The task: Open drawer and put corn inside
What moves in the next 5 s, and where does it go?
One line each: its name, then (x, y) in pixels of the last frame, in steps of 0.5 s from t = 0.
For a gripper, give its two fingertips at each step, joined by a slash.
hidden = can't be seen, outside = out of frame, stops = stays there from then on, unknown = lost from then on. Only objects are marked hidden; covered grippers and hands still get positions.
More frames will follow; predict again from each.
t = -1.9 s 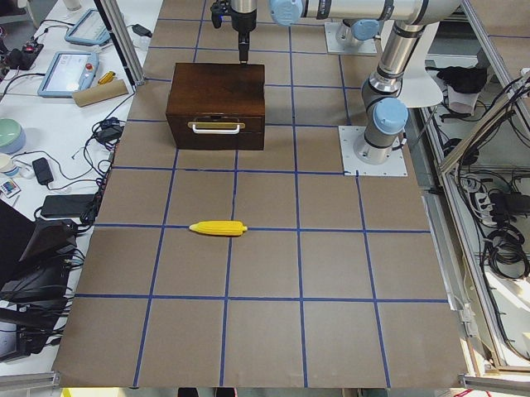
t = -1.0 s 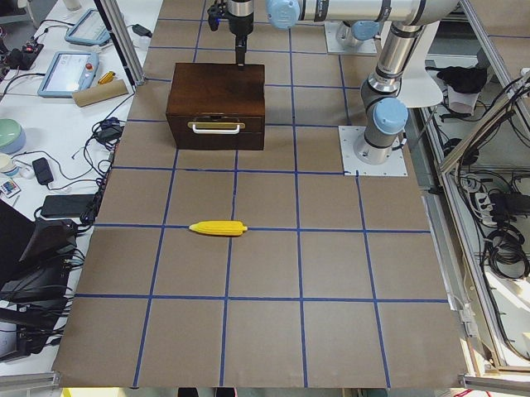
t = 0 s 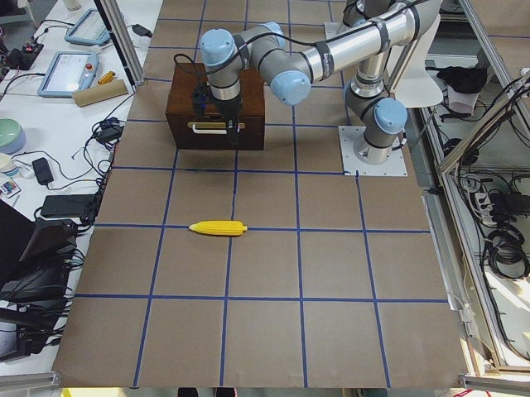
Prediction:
wooden drawer with white handle: (215, 118) (215, 118) (215, 118) (215, 118) (215, 118) (215, 118) (215, 118) (215, 119) (215, 121) (215, 123) (215, 129)
robot's left gripper: (235, 143)/(235, 122) (229, 165)/(228, 144) (222, 171)/(221, 149) (212, 155)/(215, 132) (212, 152)/(215, 129) (212, 150)/(215, 127) (213, 153)/(216, 130) (214, 155)/(216, 133) (214, 157)/(216, 135) (215, 165)/(217, 143) (217, 174)/(217, 151)

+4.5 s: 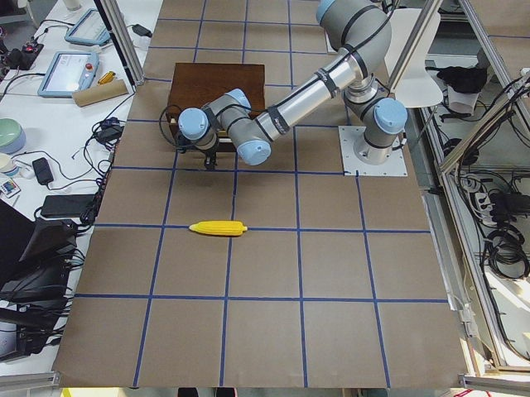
wooden drawer with white handle: (215, 123) (215, 130) (215, 136) (215, 141) stops
robot's left gripper: (215, 166)/(217, 143) (217, 175)/(217, 152) (218, 181)/(218, 157) (220, 187)/(220, 164) (218, 187)/(219, 162) (216, 188)/(217, 164) (218, 214)/(220, 190) (218, 234)/(222, 211) (222, 240)/(226, 217) stops

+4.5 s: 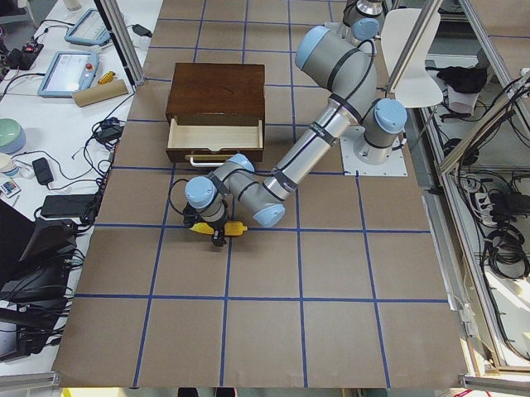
yellow corn cob: (219, 228) (219, 229) (219, 229) (218, 227) (217, 224) (214, 199) (209, 160) (206, 126) (211, 132) (216, 138) (219, 142)
robot's left gripper: (223, 241)/(226, 218) (223, 241)/(226, 220) (224, 237)/(225, 225) (224, 237)/(226, 225) (224, 232)/(225, 230) (221, 217)/(221, 215) (216, 173)/(216, 172) (214, 135)/(214, 134) (214, 128)/(215, 126) (214, 133)/(215, 119) (214, 132)/(215, 112)

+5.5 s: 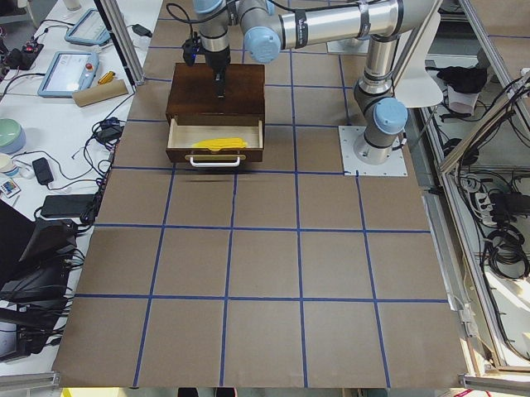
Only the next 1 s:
robot's left gripper: (222, 101)/(224, 82) (241, 69)/(243, 52) (248, 66)/(250, 49)

